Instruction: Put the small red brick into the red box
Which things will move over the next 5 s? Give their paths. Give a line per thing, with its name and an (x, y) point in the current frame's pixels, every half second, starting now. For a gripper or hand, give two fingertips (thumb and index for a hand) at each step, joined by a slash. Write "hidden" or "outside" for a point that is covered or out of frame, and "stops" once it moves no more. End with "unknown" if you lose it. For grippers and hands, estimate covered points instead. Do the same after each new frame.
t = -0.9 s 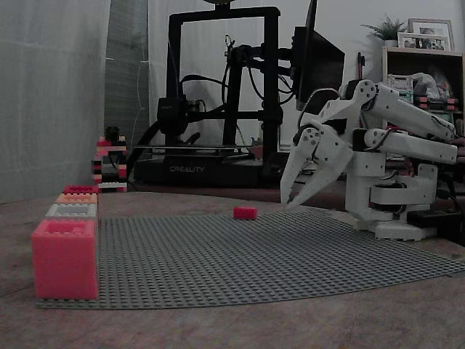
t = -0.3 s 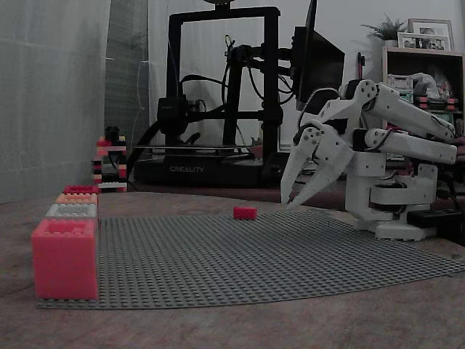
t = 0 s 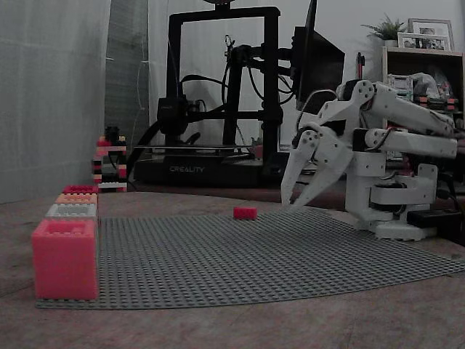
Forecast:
small red brick: (245, 213) (245, 213) (245, 213) (245, 213) (245, 213) (245, 213) (210, 191) (176, 168) (138, 169) (100, 170) hidden
human hand on the left: outside (403, 142)/(398, 151) (405, 141)/(400, 150) (405, 143)/(398, 152) (406, 145)/(398, 155) (405, 147)/(398, 157) (390, 142)/(388, 152) (374, 137)/(378, 146) (356, 136)/(358, 144) (339, 134)/(339, 142) outside
human hand on the right: (457, 142)/(454, 135) (451, 119)/(447, 122) (442, 113)/(437, 118) (435, 108)/(430, 113) (434, 108)/(429, 112) (432, 106)/(428, 111) (431, 105)/(426, 111) (430, 105)/(425, 110) (423, 107)/(417, 112) (416, 109)/(409, 114) (413, 110)/(407, 116)
gripper: (288, 211)/(288, 211) (260, 181)/(260, 181) (259, 185)/(259, 185) (257, 189)/(256, 189) (252, 200)/(245, 202) (250, 208)/(241, 211) (248, 214)/(245, 215) (184, 176)/(180, 174) (134, 181)/(130, 178) (99, 179)/(96, 175) (83, 175)/(81, 171)

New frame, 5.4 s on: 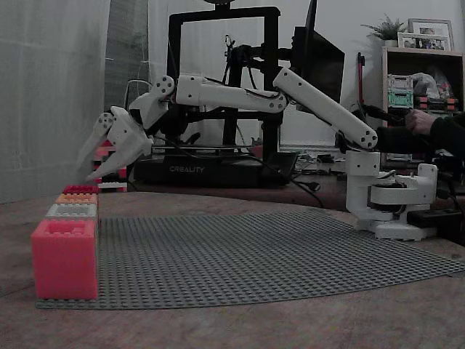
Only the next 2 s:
human hand on the right: (412, 111)/(405, 117) (434, 113)/(428, 118) (454, 119)/(448, 124) outside outside
gripper: (85, 182)/(80, 176) (97, 166)/(96, 166) (226, 173)/(226, 173) (280, 208)/(280, 208) (287, 210)/(287, 210)

